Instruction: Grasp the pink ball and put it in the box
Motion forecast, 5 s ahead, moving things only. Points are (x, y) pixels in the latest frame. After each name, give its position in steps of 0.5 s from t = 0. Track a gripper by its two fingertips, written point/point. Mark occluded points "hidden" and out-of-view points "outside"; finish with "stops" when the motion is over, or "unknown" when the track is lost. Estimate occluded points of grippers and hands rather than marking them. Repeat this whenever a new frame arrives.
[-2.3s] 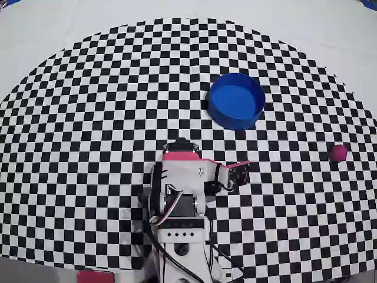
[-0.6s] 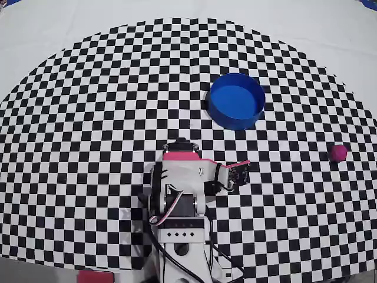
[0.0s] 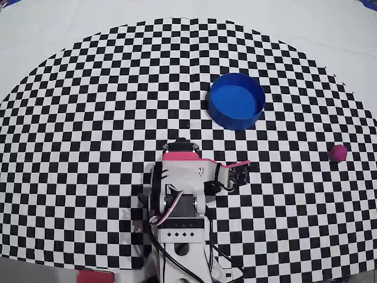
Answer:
gripper: (186, 126)/(186, 126) (186, 126)/(186, 126) (186, 126)/(186, 126) (186, 126)/(186, 126) (186, 126)/(186, 126) (186, 126)/(186, 126) (185, 92)/(185, 92) (184, 69)/(184, 69) (188, 69)/(173, 65) (190, 67)/(162, 69) (197, 67)/(165, 68)

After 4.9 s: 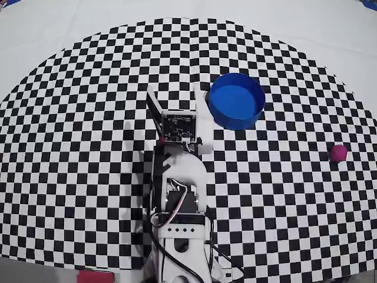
gripper: (194, 67)/(163, 69) (203, 68)/(171, 68) (235, 73)/(204, 68) (269, 83)/(239, 72) (307, 106)/(280, 88) (327, 126)/(303, 104) (340, 141)/(319, 117) (345, 151)/(325, 126) (344, 158)/(325, 134) (347, 157)/(329, 133) (352, 152)/(335, 130)

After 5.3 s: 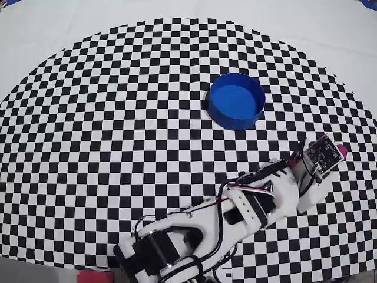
gripper: (354, 152)/(337, 130) (358, 150)/(341, 129) (360, 150)/(344, 130) (364, 148)/(349, 128) (366, 147)/(352, 128) (367, 150)/(352, 131) (369, 148)/(356, 130) (373, 144)/(360, 126) stops

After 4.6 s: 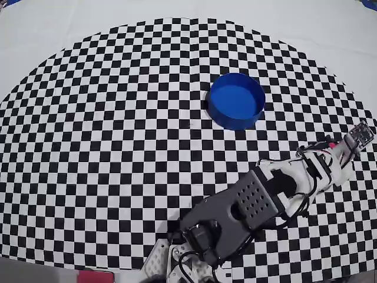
gripper: (372, 144)/(358, 127) (373, 143)/(360, 126) (372, 145)/(359, 128) (374, 143)/(361, 126) (375, 140)/(362, 123) (373, 142)/(360, 125) (373, 142)/(360, 125) (372, 145)/(360, 129) (372, 145)/(360, 129) (372, 146)/(366, 138) (371, 147)/(366, 140)

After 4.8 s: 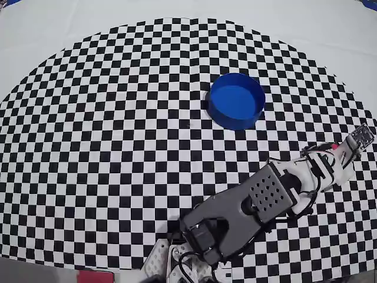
gripper: (372, 146)/(367, 139) (371, 147)/(366, 140) (375, 144)/(369, 137) outside/(375, 133) outside outside outside (371, 116)/(364, 109) (344, 90)/(336, 84) (321, 72)/(312, 67) (301, 61)/(291, 57)

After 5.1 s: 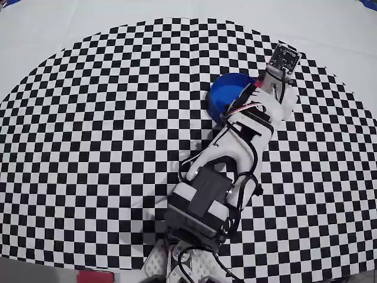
gripper: (299, 60)/(289, 56) (284, 56)/(274, 53) (274, 55)/(264, 52) (264, 52)/(254, 49) (263, 57)/(253, 55) (260, 62)/(250, 60) (259, 64)/(249, 62) (259, 65)/(249, 62) (259, 66)/(249, 63) (259, 65)/(249, 63) (260, 64)/(242, 60)

